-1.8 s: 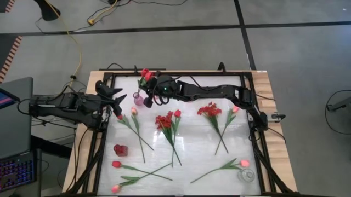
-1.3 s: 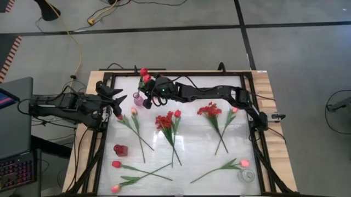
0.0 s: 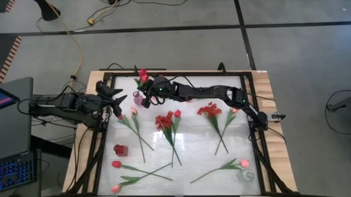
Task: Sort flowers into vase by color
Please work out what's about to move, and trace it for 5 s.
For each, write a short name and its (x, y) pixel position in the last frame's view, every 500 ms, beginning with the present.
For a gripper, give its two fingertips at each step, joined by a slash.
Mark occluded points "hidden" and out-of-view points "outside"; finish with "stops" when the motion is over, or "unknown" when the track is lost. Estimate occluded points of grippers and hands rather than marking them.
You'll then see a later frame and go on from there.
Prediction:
robot's left gripper: (123, 90)/(127, 95) (123, 90)/(127, 95) (123, 90)/(127, 95) (123, 90)/(127, 95) (125, 94)/(128, 99) (126, 96)/(129, 102) (129, 98)/(132, 103) (135, 102)/(137, 108) (137, 112)/(139, 118) (140, 122)/(142, 128) (141, 125)/(141, 132)
robot's right gripper: (137, 88)/(137, 88) (136, 89)/(137, 88) (137, 91)/(138, 88) (139, 94)/(143, 85) (151, 100)/(154, 91) (162, 109)/(165, 100) (179, 114)/(181, 106) (190, 121)/(193, 113) (189, 125)/(192, 116) (186, 127)/(188, 118) (186, 127)/(188, 118)

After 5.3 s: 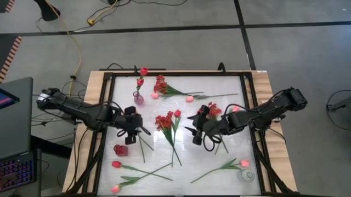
red tulip: (133, 130) (133, 130) (133, 130) (133, 130) (133, 130) (133, 130) (133, 130) (133, 130) (133, 129) (131, 125) (128, 118)
pale pink tulip: (138, 133) (138, 133) (138, 133) (138, 133) (138, 133) (138, 133) (138, 133) (139, 132) (140, 131) (142, 129) (145, 126)
robot's left gripper: (141, 125)/(141, 131) (137, 126)/(137, 132) (134, 126)/(134, 132) (132, 125)/(131, 131) (135, 125)/(133, 131) (134, 129)/(132, 135) (135, 130)/(132, 135) (136, 132)/(134, 135) (136, 131)/(136, 131) (139, 125)/(139, 125) (132, 121)/(132, 121)
robot's right gripper: (184, 127)/(187, 118) (182, 126)/(185, 117) (182, 127)/(184, 118) (182, 127)/(184, 119) (183, 130)/(184, 121) (184, 130)/(185, 121) (185, 131)/(186, 122) (185, 132)/(186, 123) (186, 135)/(187, 125) (183, 134)/(185, 125) (182, 130)/(184, 121)

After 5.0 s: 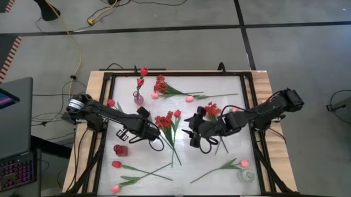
red tulip: (128, 118) (137, 114) (145, 107) (148, 107) (146, 106) (145, 106) (146, 95) (146, 89) (146, 89) (146, 94) (145, 97)
pale pink tulip: (145, 126) (148, 124) (154, 126) stops
robot's left gripper: (132, 121)/(132, 121) (141, 118)/(141, 118) (150, 114)/(150, 114) (154, 113)/(154, 113) (156, 112)/(156, 112) (156, 113)/(156, 114) (153, 114)/(150, 118) (141, 122)/(141, 130) (139, 114)/(138, 121) (151, 109)/(150, 120) (159, 108)/(158, 120)
robot's right gripper: (182, 130)/(184, 121) (177, 123)/(181, 116) (160, 127)/(163, 123) (158, 125)/(160, 121) (158, 124)/(160, 121) (159, 123)/(159, 123) (159, 117)/(159, 117) (158, 107)/(158, 107) (157, 112)/(157, 111) (157, 116)/(157, 116) (157, 117)/(157, 116)

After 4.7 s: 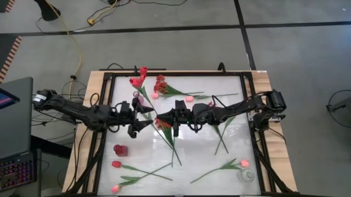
red tulip: (145, 96) (145, 98) (145, 99) (142, 100) (138, 101) (133, 94) (127, 85) (123, 78) (128, 77) (131, 78) (132, 77)
robot's left gripper: (155, 110)/(154, 121) (159, 107)/(158, 118) (159, 110)/(159, 115) (158, 112)/(158, 112) (153, 109)/(153, 109) (135, 93)/(135, 93) (128, 84)/(128, 84) (129, 79)/(129, 79) (132, 79)/(132, 79) (134, 81)/(134, 81) (136, 82)/(136, 82)
robot's right gripper: (157, 117)/(157, 116) (157, 117)/(157, 116) (157, 117)/(157, 116) (157, 118)/(157, 116) (156, 118)/(157, 111) (156, 114)/(158, 106) stops

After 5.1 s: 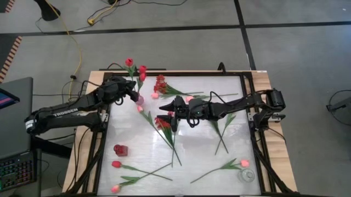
red tulip: (132, 77) (132, 78) (133, 83) stops
robot's left gripper: (136, 82)/(136, 82) (135, 83)/(135, 83) (134, 84)/(135, 85) (132, 86)/(136, 89) (125, 88)/(129, 93) (122, 109)/(124, 114) (120, 114)/(121, 119) (125, 120)/(126, 125) stops
robot's right gripper: (157, 117)/(159, 109) (157, 119)/(159, 111) (157, 120)/(159, 111) (157, 120)/(159, 111) (157, 120)/(159, 111) (159, 134)/(160, 124) (166, 136)/(170, 127) (169, 129)/(176, 126) (169, 133)/(177, 129) (171, 135)/(179, 132) (175, 134)/(176, 133)

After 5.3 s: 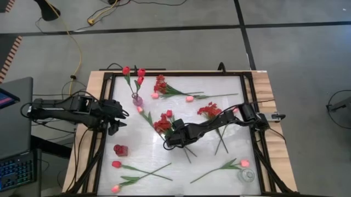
red tulip: (178, 135) (174, 125) (170, 116) (166, 106) (160, 108) (154, 110) (149, 113) (148, 115) (148, 117) (143, 111) (133, 101)
robot's left gripper: (125, 119)/(126, 125) (125, 119)/(125, 125) (124, 120)/(125, 126) (131, 117)/(130, 124) (142, 118)/(140, 126) (152, 120)/(150, 128) (160, 121)/(159, 129) (159, 124)/(159, 125) (159, 124)/(159, 124) (154, 117)/(154, 117) (134, 96)/(134, 96)
robot's right gripper: (177, 131)/(178, 131) (177, 118)/(177, 118) (179, 108)/(179, 108) (166, 106)/(166, 106) (152, 113)/(152, 112) (152, 113)/(153, 113) (150, 116)/(150, 115) (150, 118)/(150, 117) (150, 122)/(150, 118) (156, 127)/(158, 116) (160, 128)/(162, 118)

